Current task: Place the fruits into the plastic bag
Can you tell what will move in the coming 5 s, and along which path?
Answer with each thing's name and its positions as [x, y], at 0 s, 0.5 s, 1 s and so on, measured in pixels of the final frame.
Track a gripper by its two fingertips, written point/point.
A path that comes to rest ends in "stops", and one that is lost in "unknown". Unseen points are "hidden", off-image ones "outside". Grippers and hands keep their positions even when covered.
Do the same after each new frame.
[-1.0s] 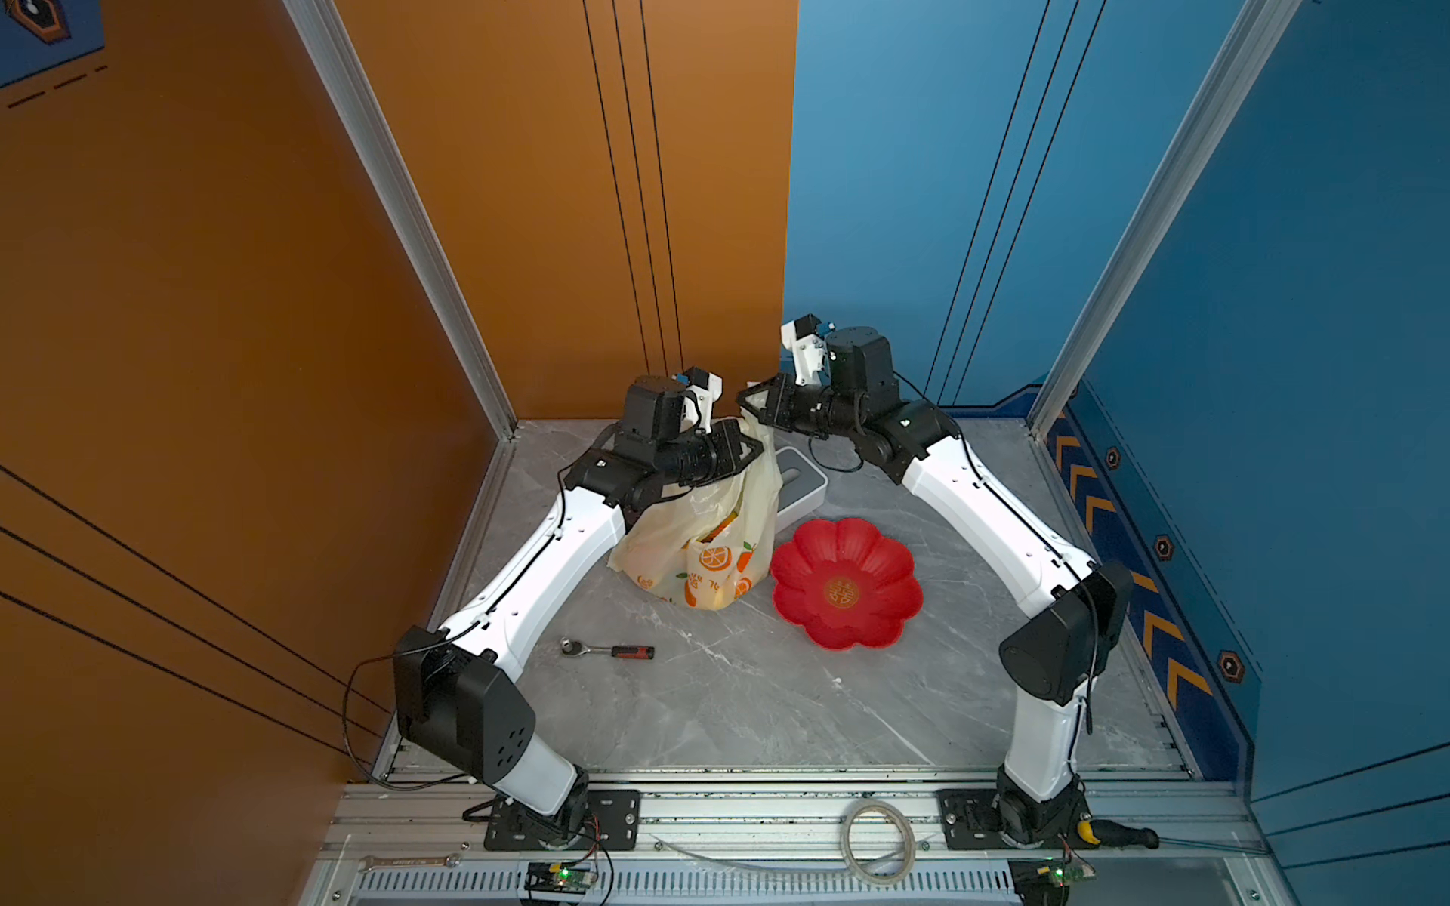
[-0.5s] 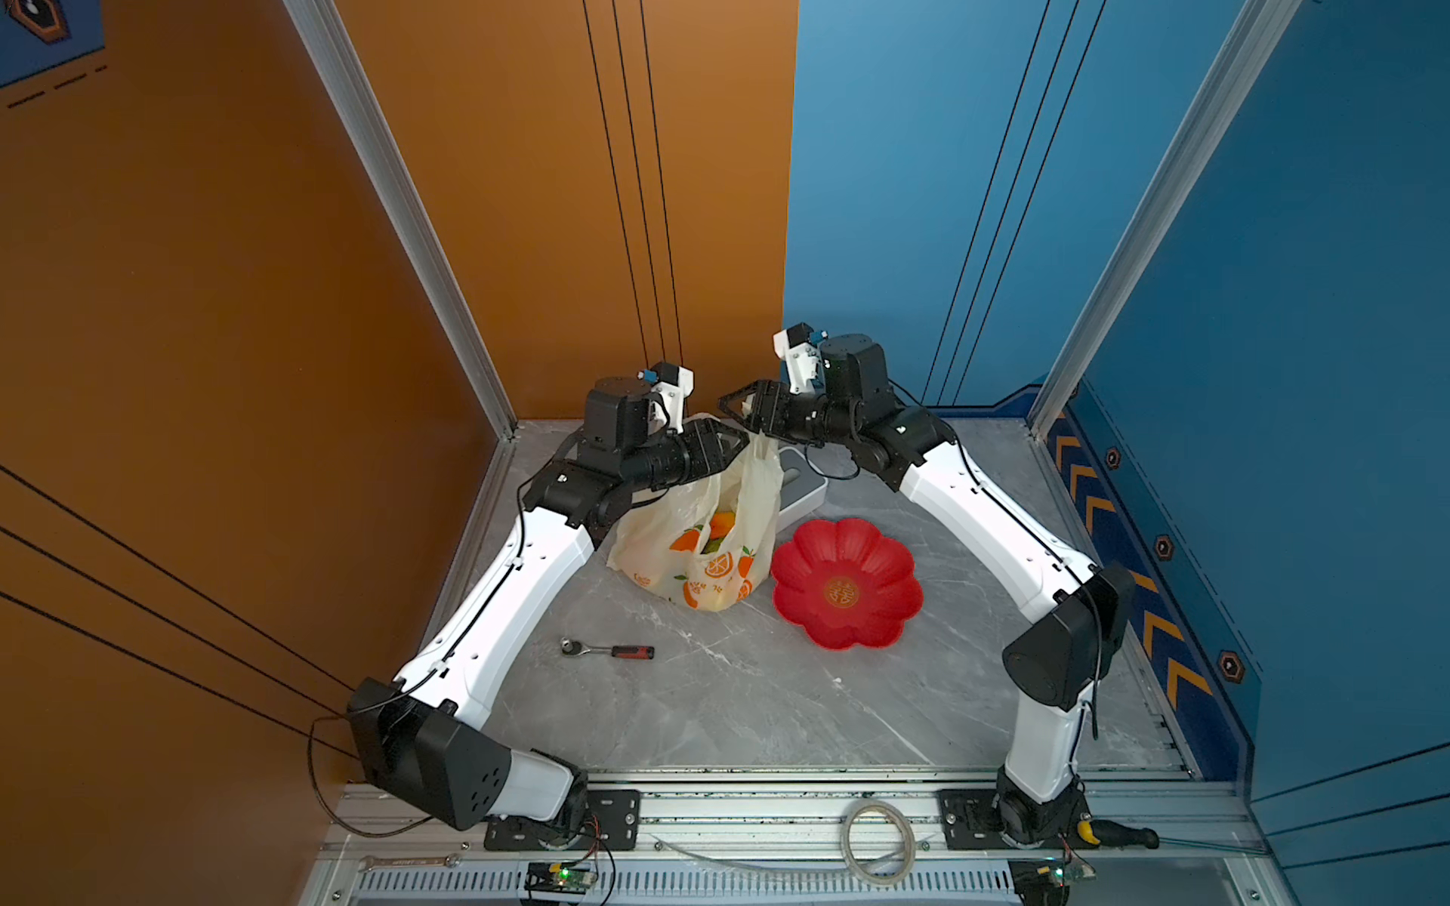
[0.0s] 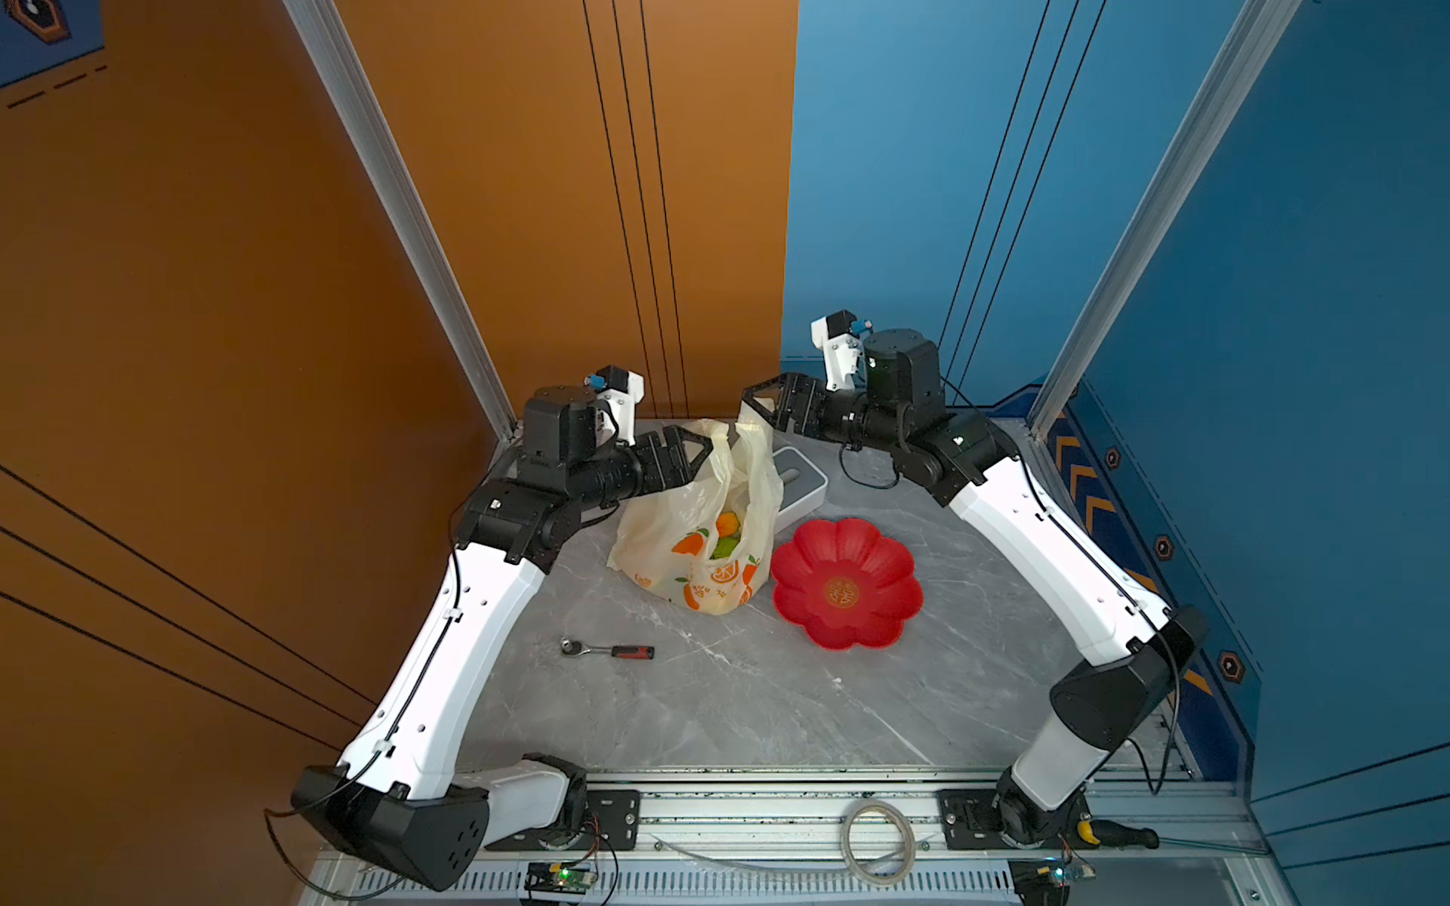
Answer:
robot's left gripper: [669, 456]/[710, 445] [586, 465]/[639, 447] [550, 534]/[607, 510] [524, 569]/[584, 547] [517, 563]/[576, 541] [515, 570]/[570, 549] [535, 556]/[589, 541] [555, 559]/[610, 551] stops
robot's right gripper: [747, 395]/[781, 404] [818, 414]/[860, 426] [917, 466]/[972, 475] [948, 536]/[1006, 547] [955, 544]/[1014, 554] [952, 541]/[1009, 551] [953, 542]/[1009, 552] [953, 541]/[1010, 552] [937, 531]/[991, 535] stops

